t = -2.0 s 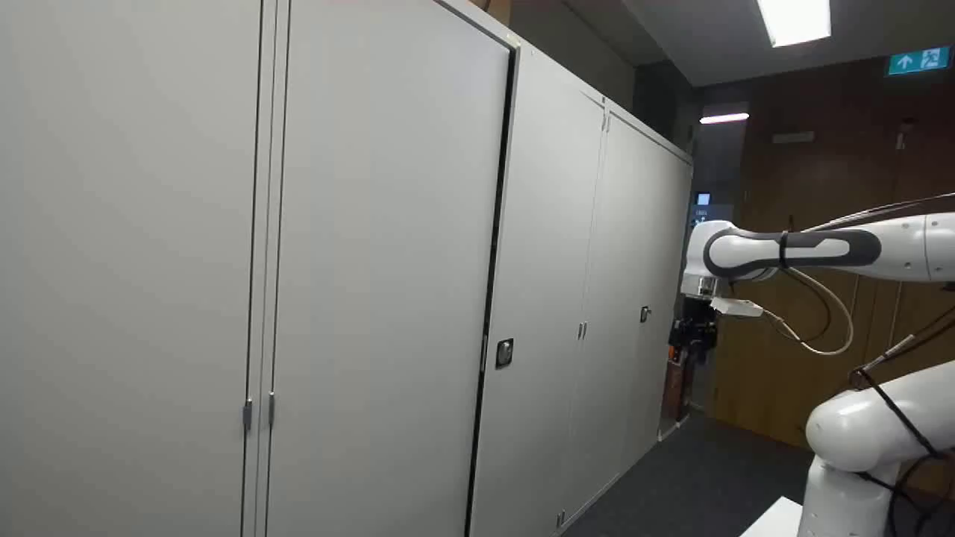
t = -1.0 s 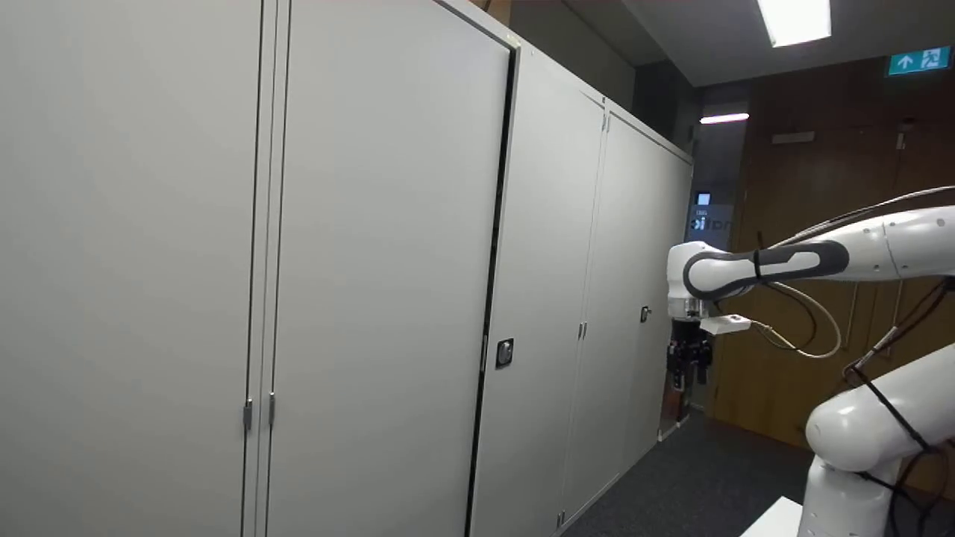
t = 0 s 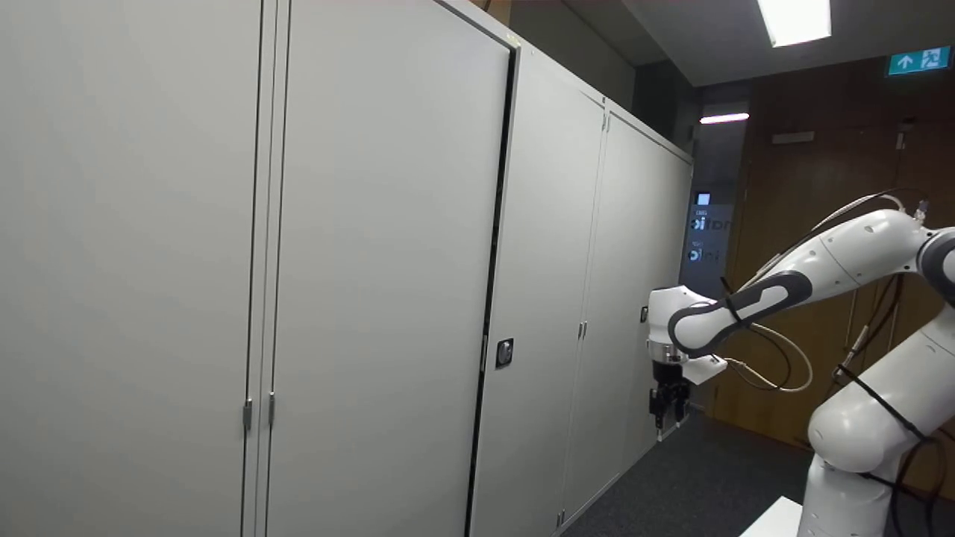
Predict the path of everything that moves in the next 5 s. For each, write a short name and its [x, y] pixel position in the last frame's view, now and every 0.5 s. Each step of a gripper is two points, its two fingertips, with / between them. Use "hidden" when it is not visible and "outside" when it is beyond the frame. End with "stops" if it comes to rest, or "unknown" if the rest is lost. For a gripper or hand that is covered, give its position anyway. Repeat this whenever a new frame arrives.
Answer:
gripper: [678, 416]/[660, 428] [647, 404]/[629, 414] [639, 395]/[620, 407] [636, 397]/[615, 407] [634, 400]/[613, 409] [619, 390]/[596, 394] [603, 376]/[582, 380] [594, 366]/[573, 371] [583, 372]/[564, 378] [574, 386]/[553, 393] [573, 393]/[553, 400]

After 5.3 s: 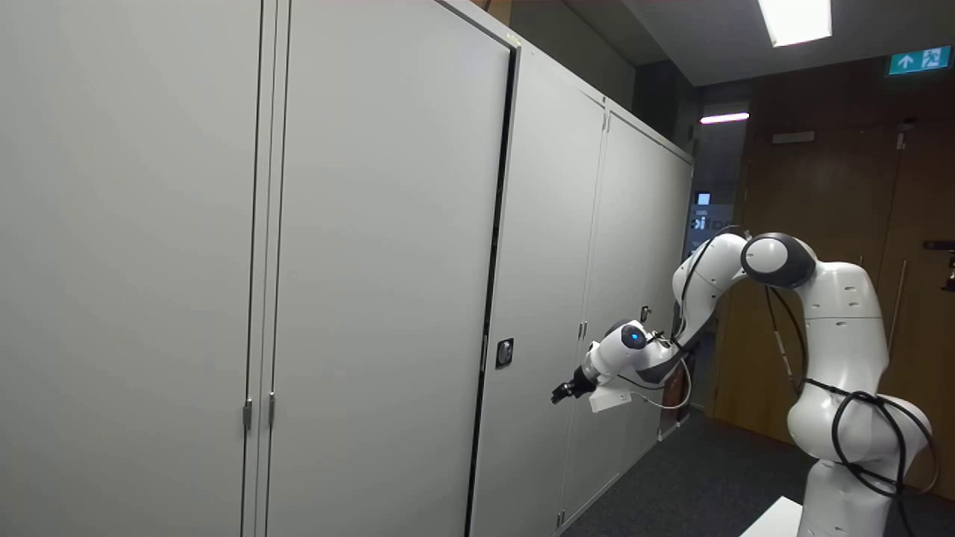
gripper: [573, 395]/[553, 401] [570, 399]/[550, 406] [558, 391]/[538, 397] [551, 384]/[531, 391] [544, 376]/[524, 382] [535, 367]/[514, 373] [536, 368]/[516, 373] [533, 370]/[513, 376] [524, 365]/[504, 371] [518, 360]/[498, 365] [515, 356]/[494, 362]

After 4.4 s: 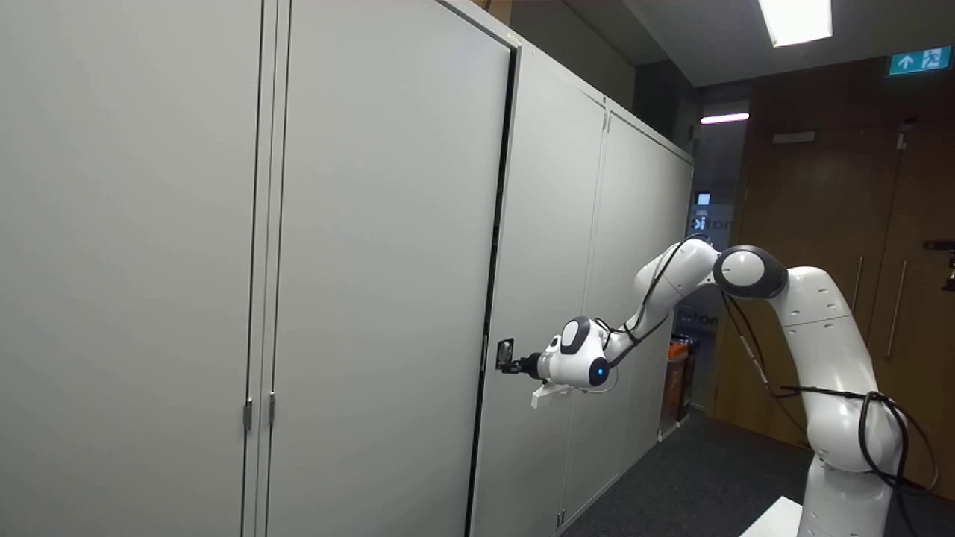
gripper: [520, 361]/[499, 366] [515, 357]/[495, 362] [517, 356]/[496, 361] [522, 355]/[501, 360] [524, 355]/[503, 360] [522, 353]/[501, 356] [526, 353]/[507, 354] [525, 352]/[506, 354] [536, 363]/[520, 369] [538, 362]/[522, 370] [531, 353]/[513, 360]

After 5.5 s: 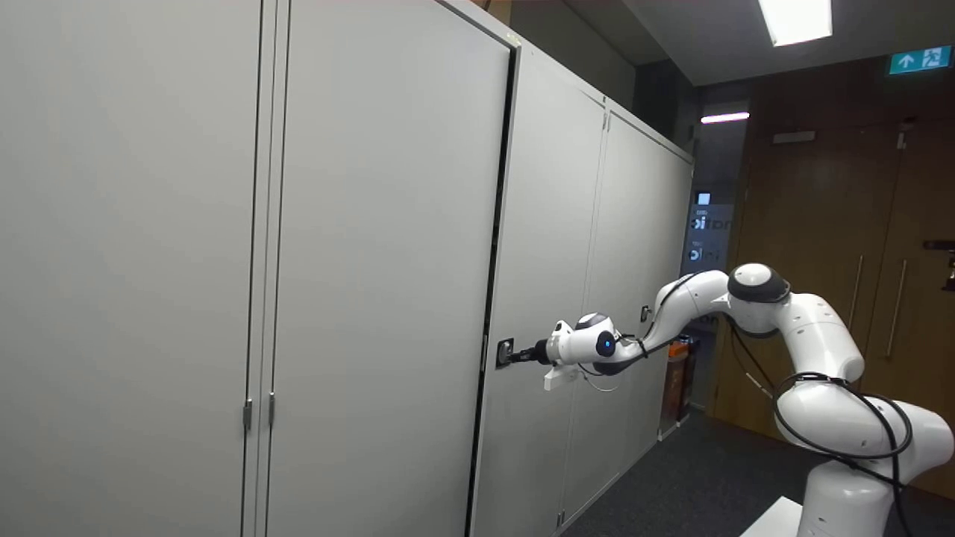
gripper: [524, 353]/[506, 358] [525, 353]/[507, 359] [525, 353]/[507, 359] [525, 353]/[507, 359] [525, 354]/[507, 360] [523, 358]/[505, 363] [513, 356]/[494, 360] [504, 355]/[491, 358] [504, 355]/[491, 358] [510, 344]/[492, 348] [511, 346]/[494, 349]

